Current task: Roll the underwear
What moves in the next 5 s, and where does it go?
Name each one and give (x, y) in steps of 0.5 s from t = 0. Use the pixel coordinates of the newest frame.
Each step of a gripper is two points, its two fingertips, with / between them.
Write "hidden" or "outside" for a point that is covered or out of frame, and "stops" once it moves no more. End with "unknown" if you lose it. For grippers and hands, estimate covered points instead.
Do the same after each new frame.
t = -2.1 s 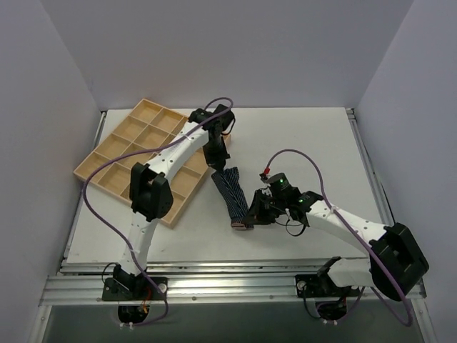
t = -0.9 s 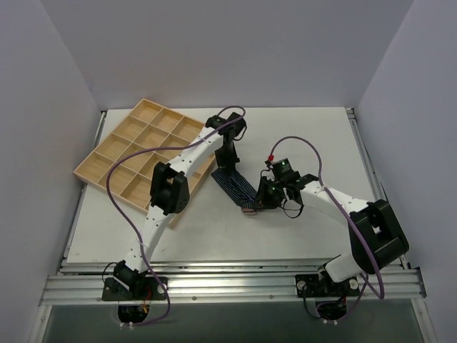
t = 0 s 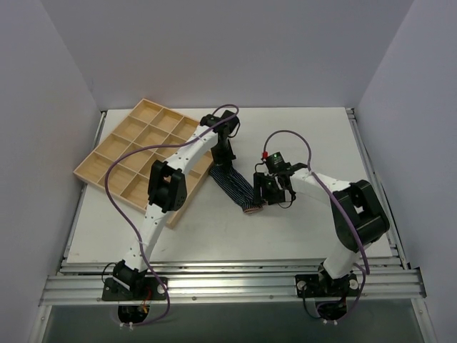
dark striped underwear: (235, 188) (236, 190) (240, 200) (244, 206) (246, 201) (246, 197) (246, 197) (246, 197) (249, 194) stops
robot's left gripper: (227, 172)/(227, 172) (229, 171)/(229, 171) (235, 177)/(235, 177) (245, 188)/(245, 188) (251, 181)/(251, 181) (250, 172)/(261, 170) (225, 155)/(236, 152) (209, 178)/(221, 175) (216, 188)/(228, 185) (220, 200)/(231, 198) (230, 207)/(238, 205)
robot's right gripper: (254, 203)/(268, 203) (256, 203)/(262, 203) (261, 215)/(264, 216) (255, 229)/(258, 229) (252, 227)/(259, 229) (250, 219)/(260, 222) (253, 184)/(267, 189) (251, 184)/(264, 187) (259, 182)/(267, 184) (254, 188)/(268, 191) (254, 221)/(260, 222)

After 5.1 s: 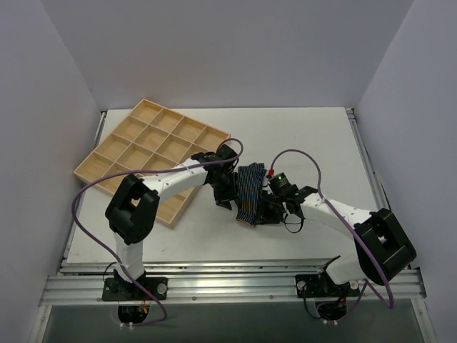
robot's left gripper: (232, 208)/(240, 206) (237, 219)/(245, 217) (237, 222)/(245, 220) (235, 211)/(243, 208) (237, 198)/(246, 195) (231, 198)/(240, 196) (231, 198)/(239, 196) (235, 198)/(241, 196) stops
robot's right gripper: (254, 221)/(260, 222) (255, 224)/(261, 225) (254, 204)/(266, 208) (253, 214)/(268, 218) (247, 222)/(260, 224) (246, 226)/(260, 228) (246, 222)/(258, 224) (254, 222)/(257, 222) (257, 223)/(259, 223) (262, 216)/(267, 216) (261, 214)/(272, 214)

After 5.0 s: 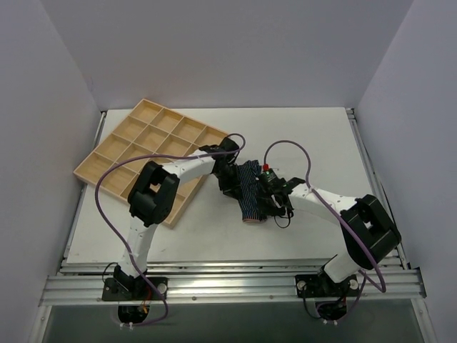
dark striped underwear: (250, 191) (248, 192) (248, 193) (248, 193) (248, 194) (248, 194) (247, 196) (247, 198) (253, 200) stops
robot's left gripper: (238, 197)/(242, 196) (230, 199)/(237, 197) (229, 210)/(235, 208) (232, 213)/(238, 212) (236, 219)/(242, 217) (236, 220)/(242, 218) (229, 220)/(237, 217) (234, 200)/(241, 197) (246, 189)/(246, 189) (228, 198)/(237, 195) (229, 210)/(238, 208)
robot's right gripper: (261, 214)/(272, 214) (255, 218)/(267, 219) (250, 215)/(266, 218) (249, 211)/(267, 217) (249, 220)/(264, 224) (251, 220)/(262, 222) (253, 223)/(256, 224) (252, 226)/(255, 226) (252, 228)/(255, 229) (248, 223)/(256, 226) (259, 198)/(270, 203)

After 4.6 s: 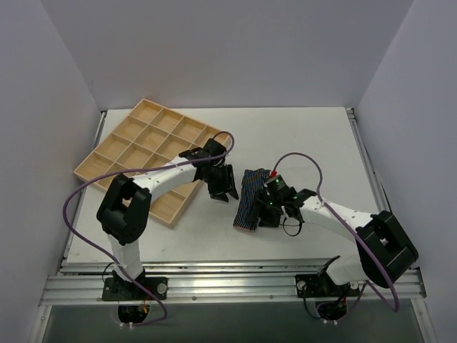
robot's left gripper: (228, 200)/(237, 197) (233, 213)/(242, 210) (253, 222)/(262, 220) (257, 233)/(266, 232) (242, 200)/(252, 198) (222, 207)/(231, 204) (227, 214)/(236, 210) (229, 217)/(238, 213) (229, 216)/(238, 213) (234, 214)/(244, 209) (237, 216)/(246, 211)
robot's right gripper: (247, 219)/(259, 224) (261, 191)/(273, 198) (265, 187)/(270, 189) (265, 183)/(276, 187) (251, 193)/(266, 199) (247, 220)/(262, 225) (247, 219)/(258, 223) (248, 218)/(262, 222) (254, 215)/(257, 216) stops

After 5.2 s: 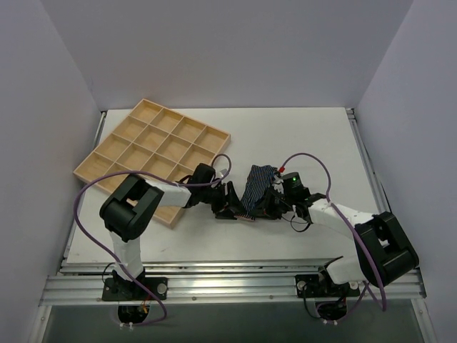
dark striped underwear: (257, 192) (256, 192) (254, 193) (251, 195) (249, 197) (248, 197) (246, 197) (245, 199) (246, 199) (250, 196) (250, 194)
robot's left gripper: (237, 217)/(246, 211) (241, 214)/(247, 208) (244, 211)/(245, 210) (234, 217)/(236, 216) (230, 217)/(232, 216) (231, 218)/(233, 217) (229, 219)/(231, 217) (228, 219)/(230, 217) (222, 219)/(230, 213) (219, 213)/(228, 207) (222, 202)/(230, 196)
robot's right gripper: (250, 213)/(253, 214) (248, 211)/(251, 213) (251, 213)/(256, 216) (239, 211)/(255, 208) (236, 215)/(250, 206) (223, 224)/(235, 212) (227, 224)/(235, 215) (231, 221)/(233, 218) (228, 225)/(231, 223) (233, 218)/(236, 216) (237, 213)/(240, 212)

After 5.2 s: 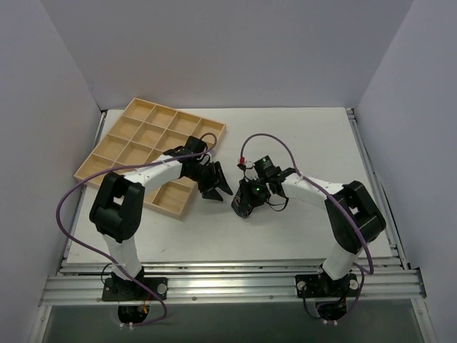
robot's left gripper: (223, 199)/(232, 193) (225, 203)/(234, 199) (222, 201)/(232, 200) (222, 208)/(230, 208) (227, 205)/(235, 207) (224, 210)/(230, 212) (226, 213)/(232, 214) (232, 210)/(232, 210) stops
robot's right gripper: (239, 209)/(242, 209) (240, 211)/(242, 210) (237, 216)/(239, 217) (235, 221)/(236, 222) (235, 223)/(236, 224) (235, 223)/(237, 224) (235, 223)/(237, 224) (234, 217)/(239, 218) (242, 199)/(251, 198) (239, 201)/(253, 196) (235, 215)/(246, 205)

